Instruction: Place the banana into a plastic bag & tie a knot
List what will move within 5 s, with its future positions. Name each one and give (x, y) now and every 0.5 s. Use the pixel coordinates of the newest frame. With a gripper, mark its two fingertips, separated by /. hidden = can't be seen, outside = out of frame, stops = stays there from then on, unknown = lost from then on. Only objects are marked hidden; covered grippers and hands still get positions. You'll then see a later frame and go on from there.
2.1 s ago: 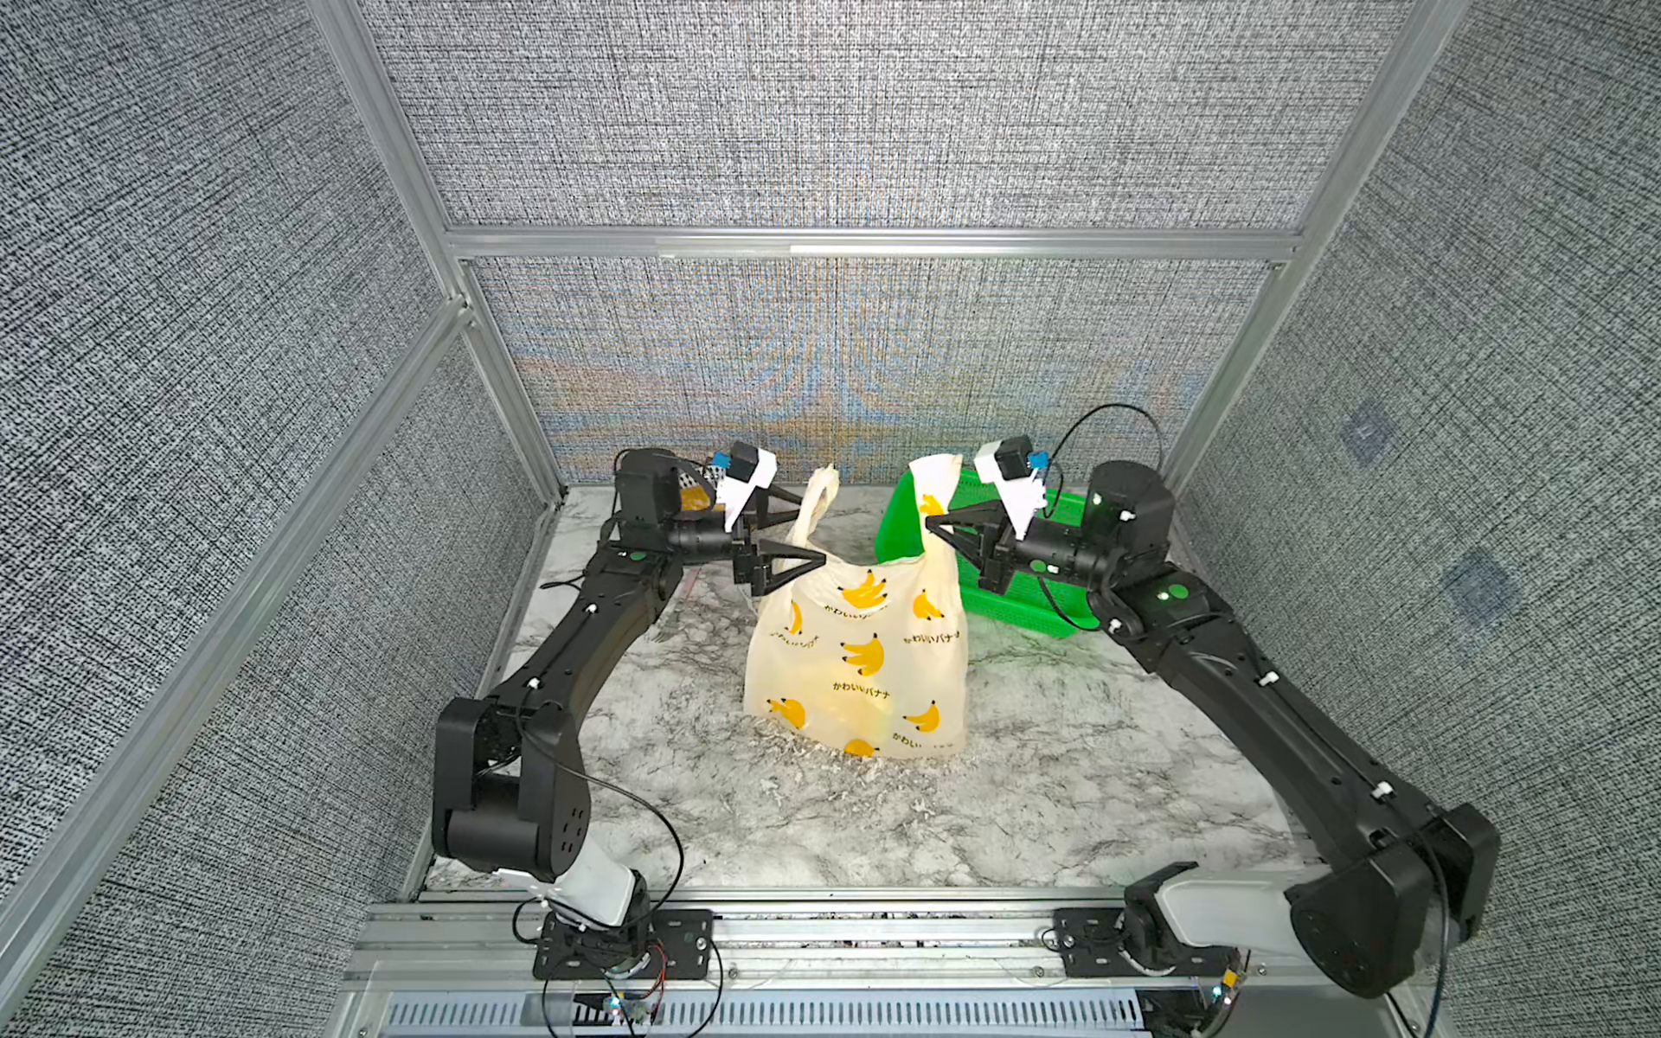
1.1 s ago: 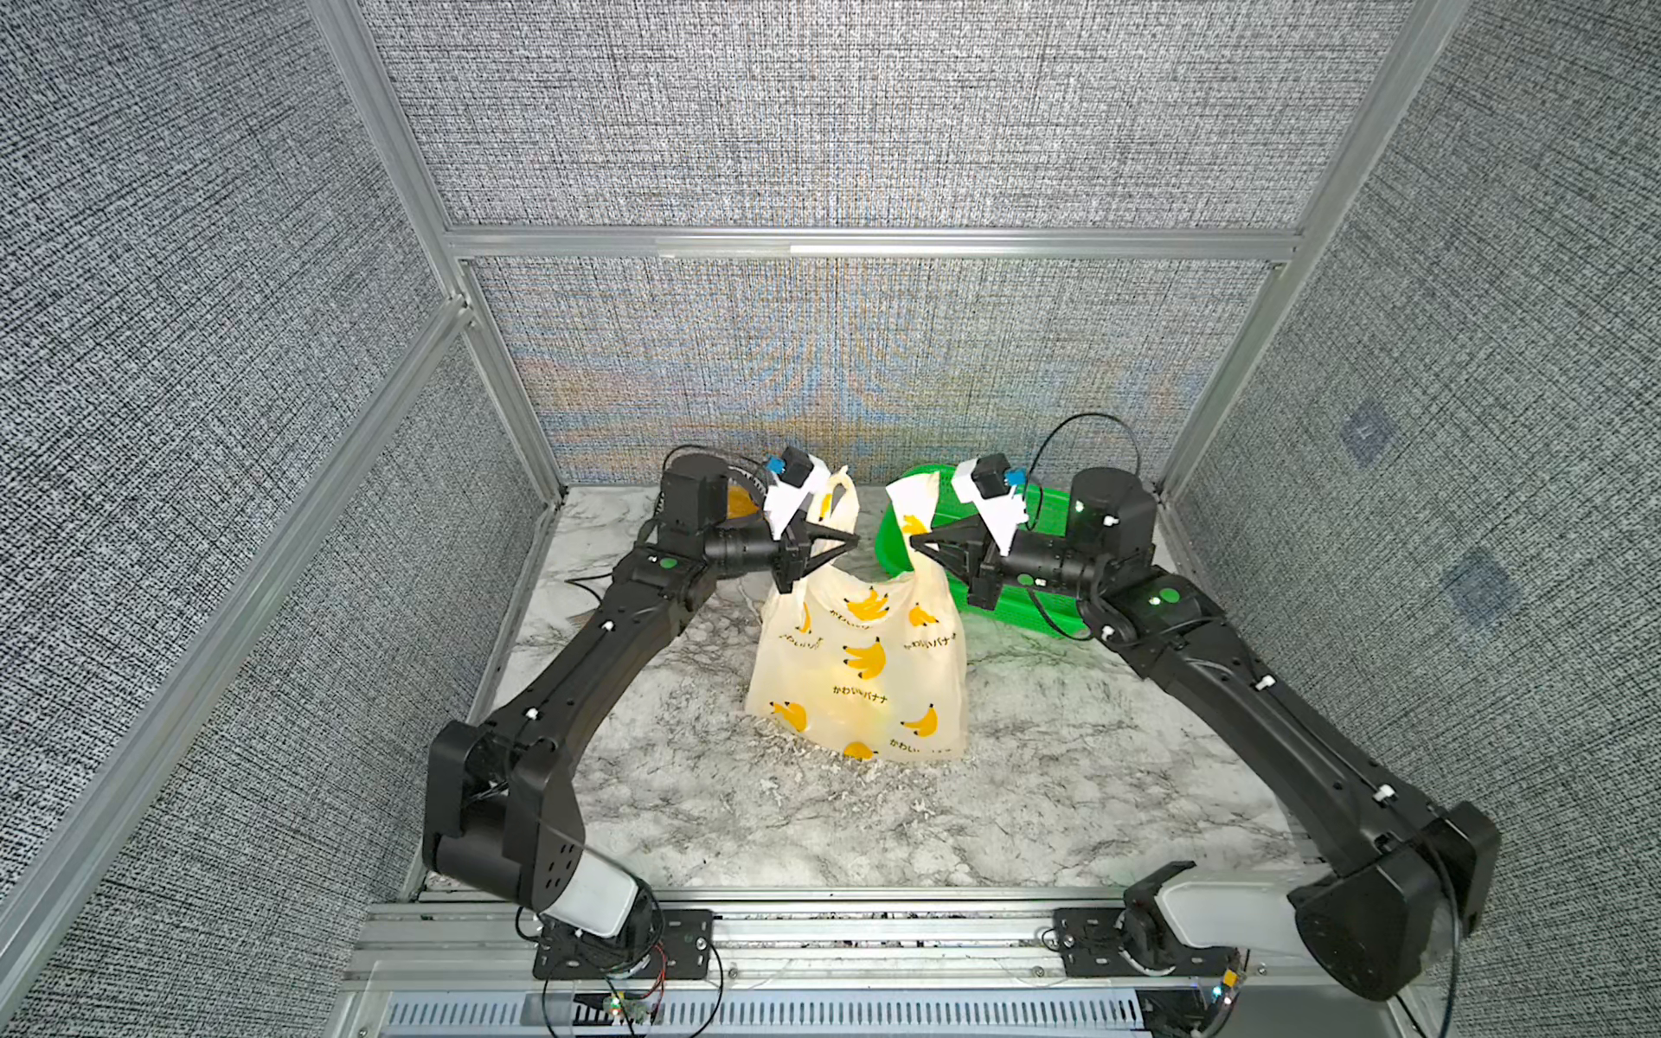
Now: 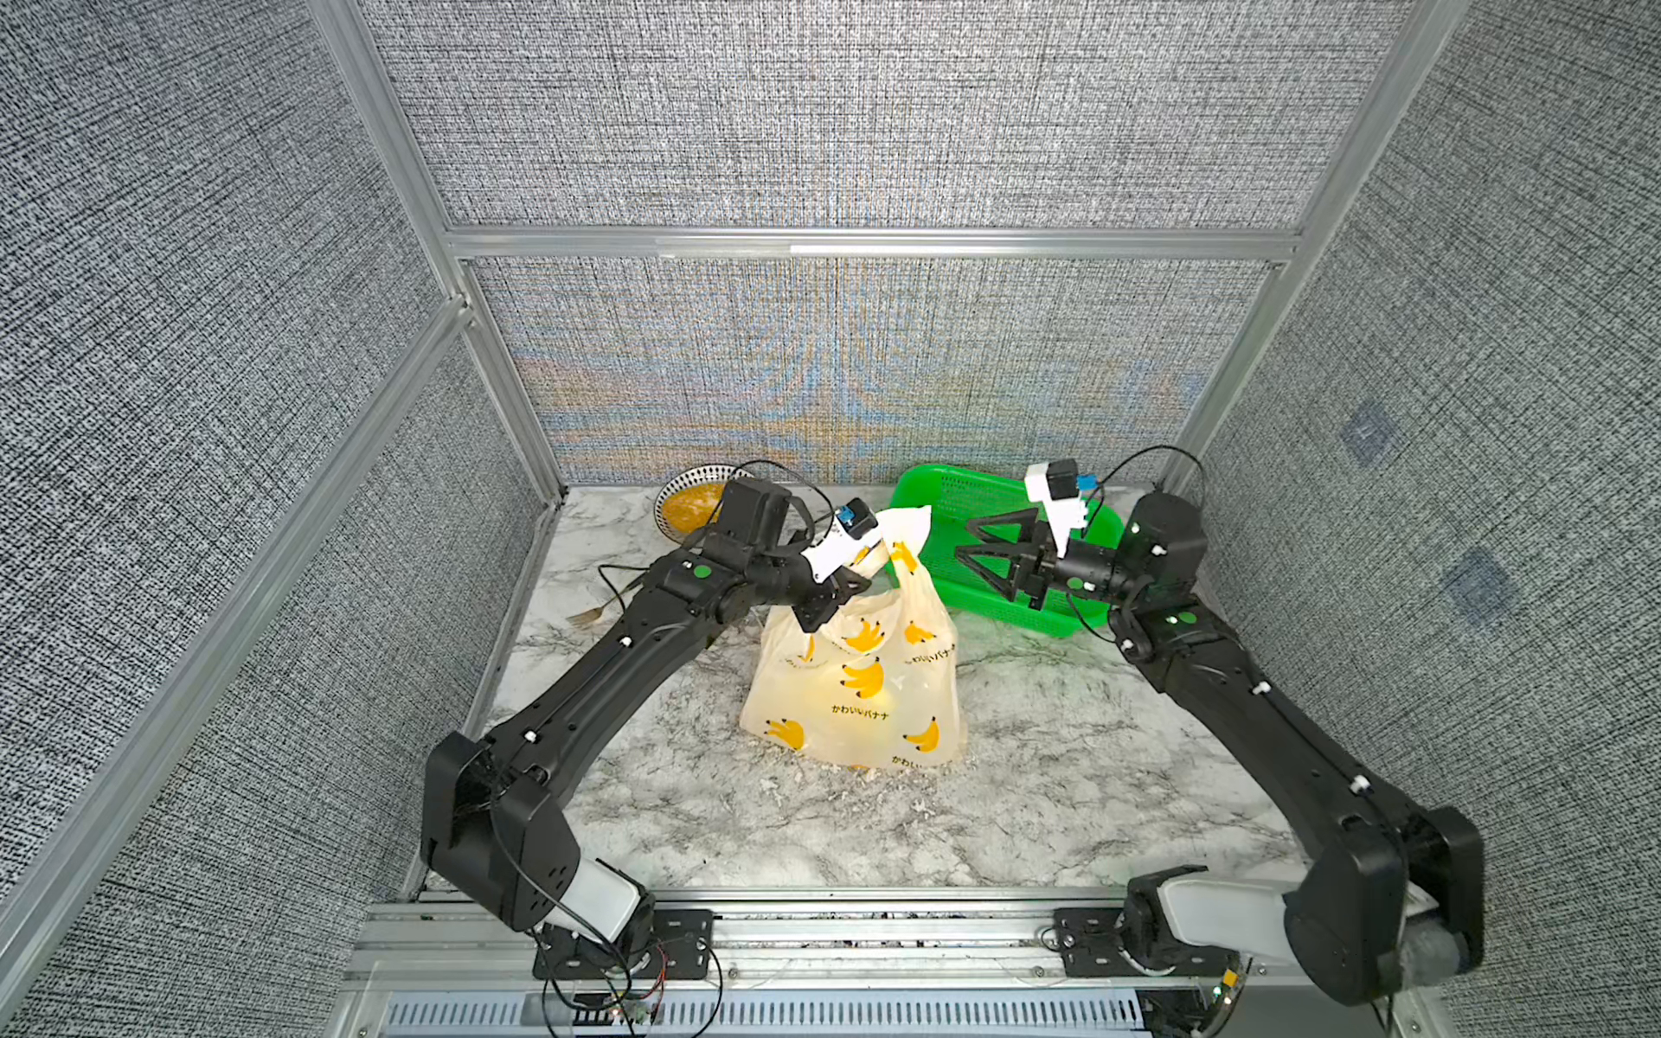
robot's left gripper: (867, 584)/(868, 585) (875, 588)/(876, 589) (863, 576)/(875, 599) (830, 501)/(882, 558) (910, 506)/(921, 517) (878, 510)/(880, 511) (869, 513)/(870, 514) (868, 516)/(870, 517) (865, 514)/(867, 515) (777, 548)/(840, 587) (781, 549)/(840, 597)
robot's right gripper: (955, 549)/(965, 526) (895, 544)/(897, 529) (881, 545)/(881, 544) (890, 531)/(890, 531) (895, 539)/(896, 539) (905, 556)/(905, 556) (908, 576)/(909, 571) (907, 588)/(909, 572) (891, 586)/(891, 583) (888, 566)/(888, 565) (878, 563)/(878, 562)

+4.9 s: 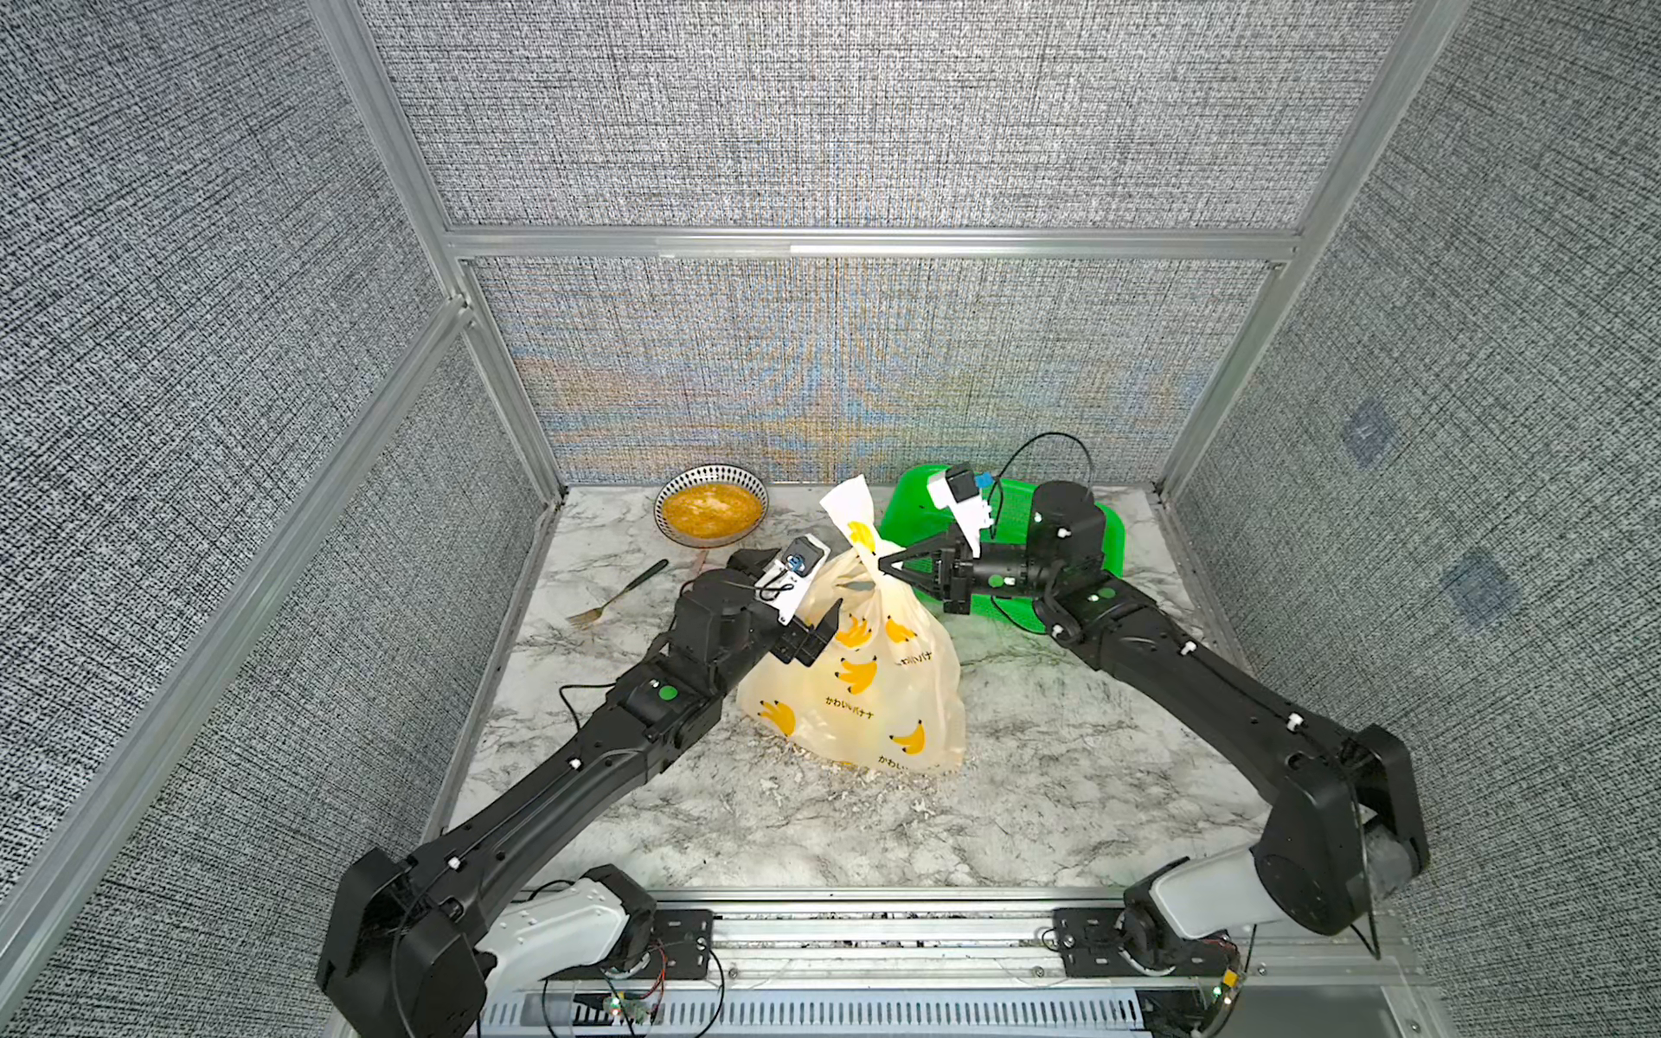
banana-print plastic bag: (854, 664) (856, 667) (856, 672) (854, 675) (851, 680) (849, 680) (849, 684) (849, 689) (853, 698) stops
robot's left gripper: (779, 553)/(839, 601) (811, 539)/(852, 573) (798, 557)/(823, 575) (771, 542)/(829, 588) (799, 527)/(846, 583) (821, 530)/(858, 592) (839, 533)/(859, 570) (859, 592)/(862, 599) (878, 625)/(879, 627) stops
robot's right gripper: (879, 562)/(880, 562) (874, 559)/(874, 559) (873, 562)/(873, 562) (867, 570)/(868, 569) (863, 580)/(863, 580) (868, 575)/(868, 575) (870, 583)/(870, 583) (878, 594)/(878, 594) (883, 605)/(884, 603) (893, 620)/(891, 595) (883, 630)/(874, 593)

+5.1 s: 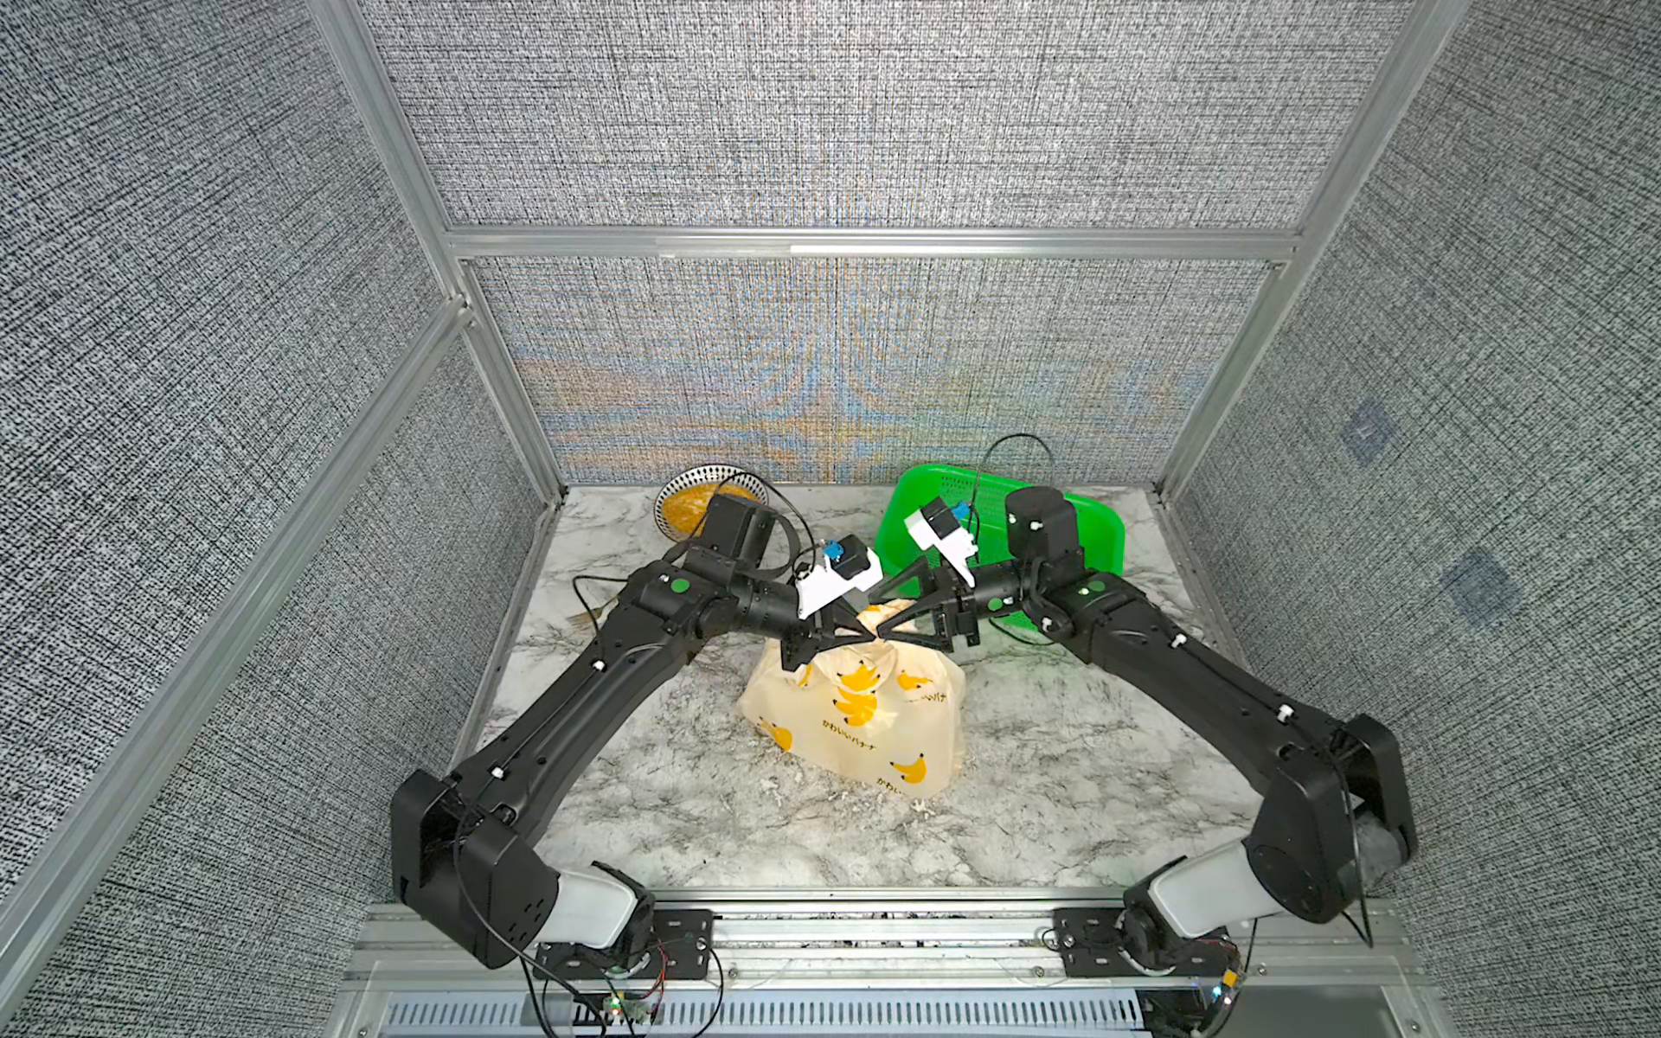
robot's left gripper: (875, 634)/(875, 636) (874, 638)/(874, 640) (817, 584)/(849, 628) (829, 635)/(847, 645) (829, 647)/(859, 648) (827, 639)/(853, 637) (838, 629)/(857, 634) (835, 641)/(842, 643) (838, 645)/(839, 645) stops
robot's right gripper: (878, 629)/(870, 602) (874, 624)/(874, 623) (877, 612)/(877, 612) (871, 607)/(871, 607) (848, 611)/(848, 611) (845, 618)/(844, 618) (842, 618)/(842, 618) (842, 613)/(842, 613) (842, 612)/(842, 612) (860, 607)/(857, 610) (892, 616)/(891, 616)

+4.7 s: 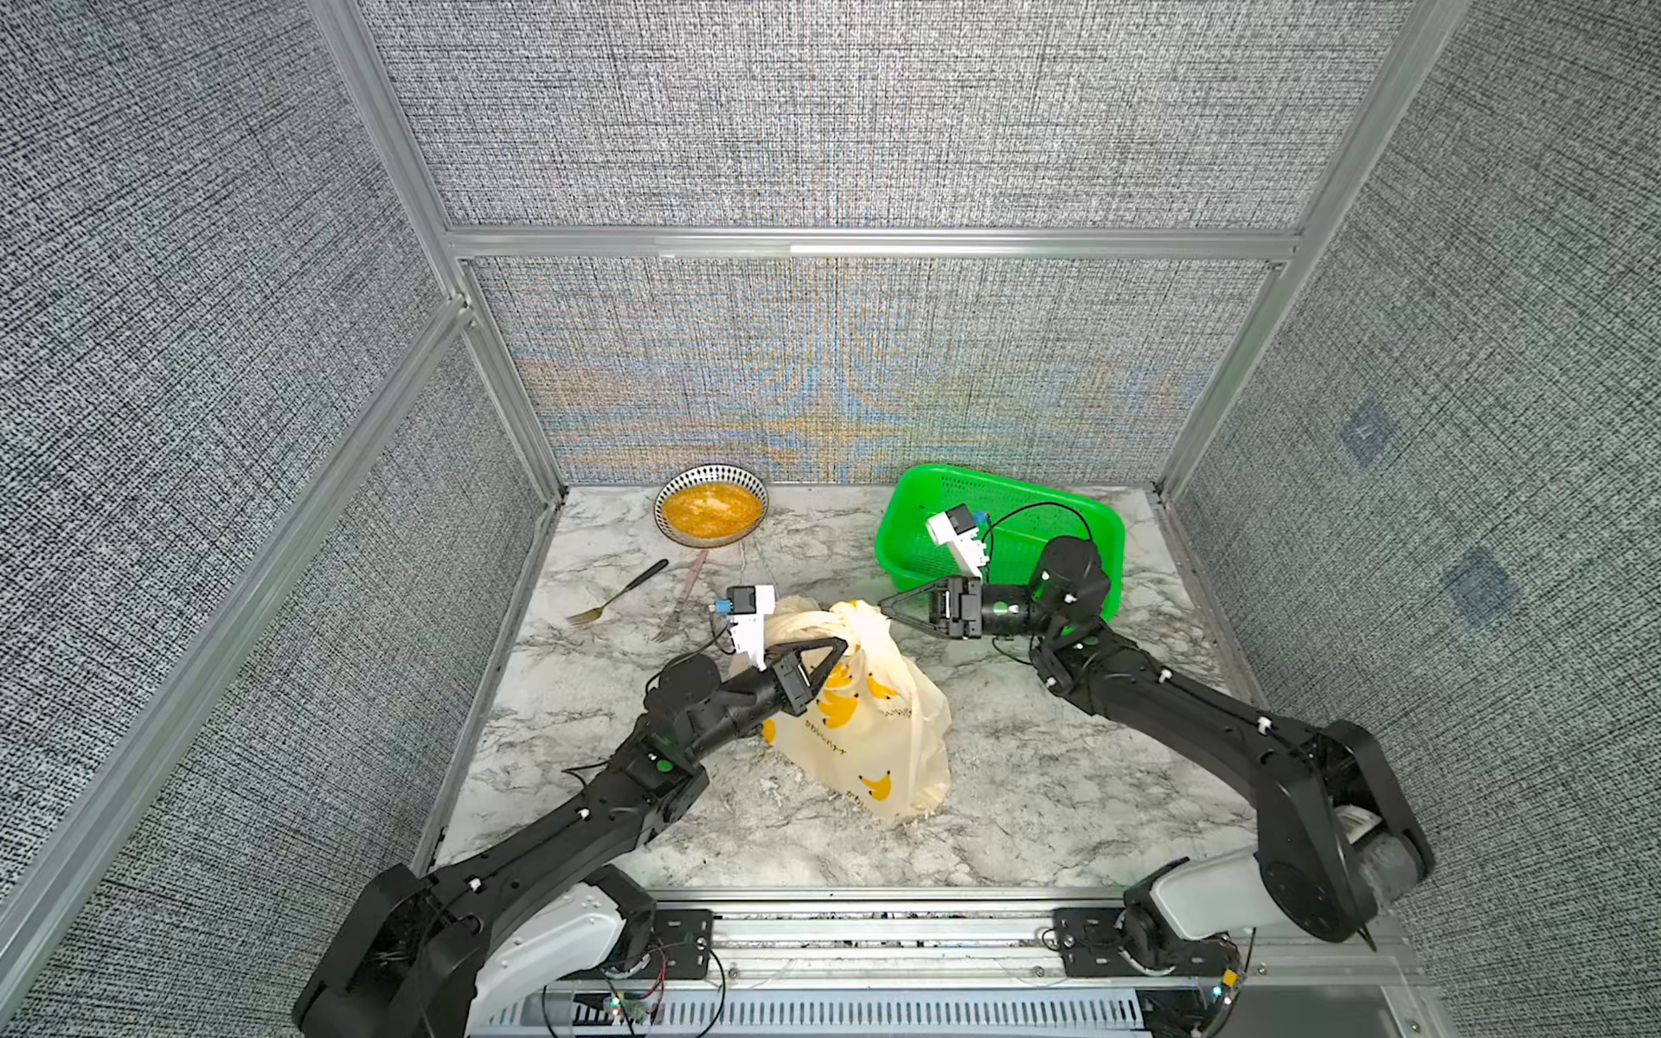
banana-print plastic bag: (856, 711) (858, 709) (864, 699) (878, 680) (949, 637) (1006, 630) (1039, 646) (1051, 654) (1049, 655) (1047, 662) (1019, 662)
robot's left gripper: (844, 642)/(845, 643) (850, 641)/(851, 641) (852, 642)/(853, 642) (841, 651)/(842, 651) (796, 623)/(797, 623) (739, 588)/(740, 588) (726, 585)/(765, 581) (711, 594)/(777, 588) (647, 608)/(719, 601) (614, 628)/(682, 624) (605, 632)/(670, 626)
robot's right gripper: (881, 606)/(878, 607) (892, 617)/(891, 617) (901, 605)/(901, 605) (926, 587)/(926, 587) (1020, 537)/(1020, 537) (1098, 515)/(1098, 515) (1062, 517)/(1090, 529) (1147, 529)/(1204, 550) (1144, 603)/(1215, 620) (1111, 642)/(1176, 659) (1053, 640)/(1118, 639)

